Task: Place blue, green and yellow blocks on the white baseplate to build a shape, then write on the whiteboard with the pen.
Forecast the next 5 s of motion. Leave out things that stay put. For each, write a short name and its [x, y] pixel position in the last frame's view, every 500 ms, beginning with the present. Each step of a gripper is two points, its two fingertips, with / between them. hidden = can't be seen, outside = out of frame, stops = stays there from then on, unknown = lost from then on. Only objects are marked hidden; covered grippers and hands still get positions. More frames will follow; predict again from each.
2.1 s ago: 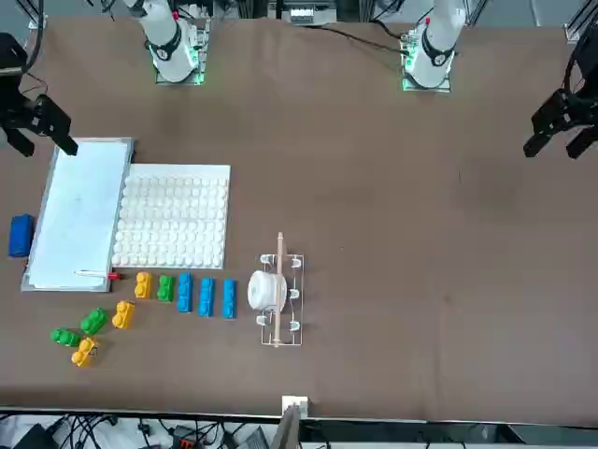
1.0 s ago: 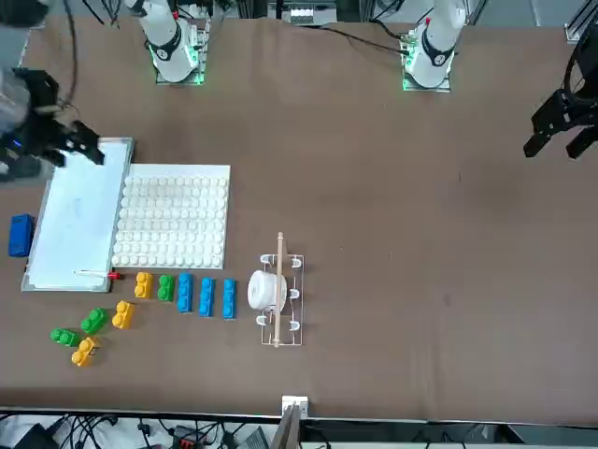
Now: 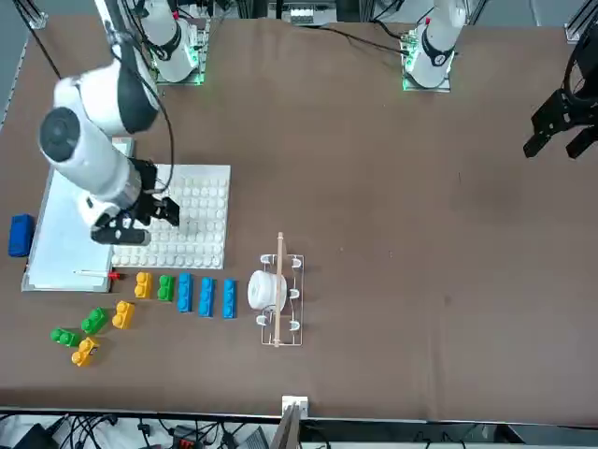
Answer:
long blue block: [206, 297] [206, 297] [206, 297] [206, 297] [206, 297] [206, 297] [206, 297] [206, 297] [206, 297] [203, 298] [191, 290]
left gripper: [143, 224]/[176, 224] [156, 243]/[188, 244] [165, 261]/[195, 262] [175, 278]/[203, 279] [185, 291]/[212, 291] [193, 295]/[216, 296] [195, 297]/[216, 298] [197, 299]/[215, 300] [198, 299]/[213, 300] [195, 299]/[211, 300] [183, 290]/[199, 286]

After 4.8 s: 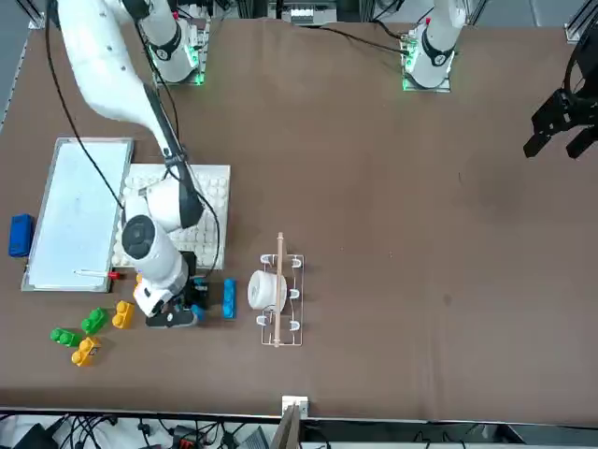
long blue block: [197, 298] [184, 282] [174, 251] [168, 223] [165, 200] [166, 195] [164, 192] [167, 187] [165, 176] stops
left gripper: [190, 299]/[206, 298] [176, 280]/[192, 274] [165, 250]/[182, 241] [161, 226]/[176, 215] [158, 206]/[171, 194] [159, 203]/[170, 188] [158, 201]/[168, 184] [163, 196]/[171, 178] [163, 185]/[170, 167] stops

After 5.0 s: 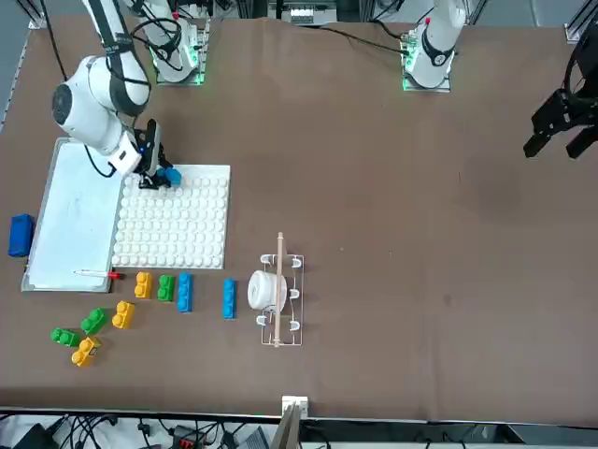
long blue block: [165, 175] [169, 176] [172, 176] [174, 176] [175, 177] stops
left gripper: [163, 184]/[170, 166] [167, 184]/[174, 166] [170, 184]/[177, 167] [172, 184]/[178, 167] [174, 185]/[180, 168] [175, 186]/[181, 169] stops

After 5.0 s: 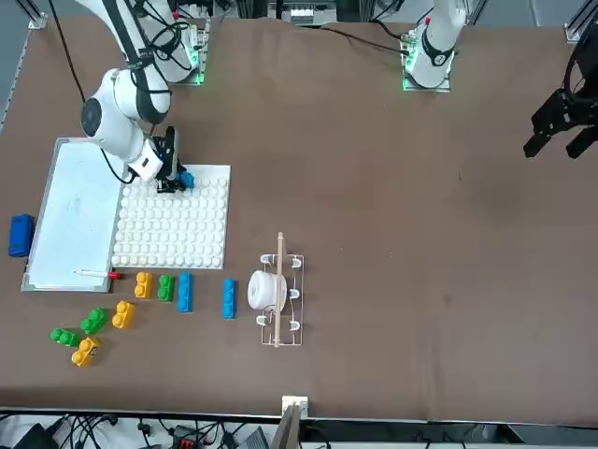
left gripper: [178, 188]/[183, 171] [179, 190]/[183, 170] [180, 198]/[184, 170] [178, 199]/[183, 169] [172, 191]/[180, 159] [160, 195]/[177, 166] [149, 211]/[172, 192] [137, 227]/[165, 221] [131, 250]/[162, 245] [133, 268]/[164, 262] [138, 277]/[167, 272]

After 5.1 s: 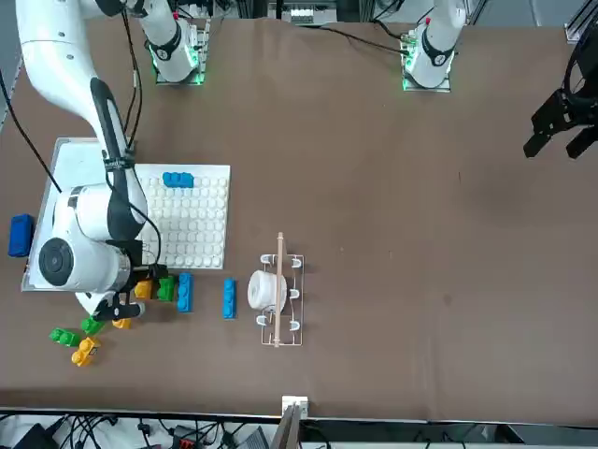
small green block: [165, 287] [165, 287] [165, 287] [165, 287] [165, 287] [165, 288] [165, 288] [165, 285] [162, 272] [160, 259] [161, 244]
left gripper: [139, 278]/[167, 273] [148, 281]/[174, 276] [152, 283]/[178, 281] [152, 285]/[178, 283] [155, 289]/[177, 287] [158, 289]/[175, 288] [158, 289]/[174, 288] [157, 286]/[173, 285] [154, 273]/[170, 271] [152, 260]/[167, 258] [153, 244]/[168, 243]

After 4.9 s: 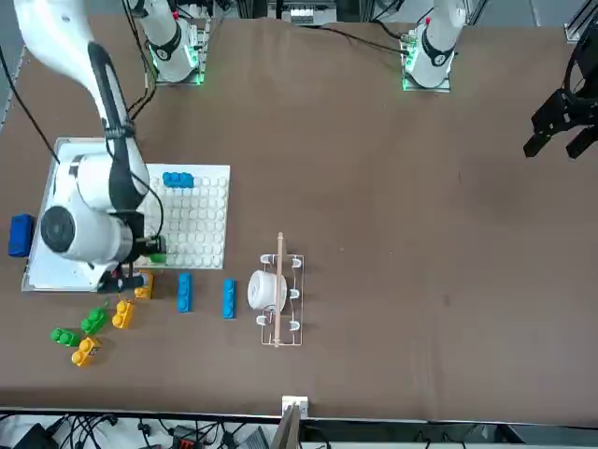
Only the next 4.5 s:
small green block: [158, 250] [170, 229] [178, 212] [179, 205] [181, 201] stops
left gripper: [149, 250]/[165, 248] [162, 227]/[177, 227] [171, 210]/[186, 211] [172, 203]/[187, 204] [174, 199]/[189, 200] [175, 198]/[190, 199] stops

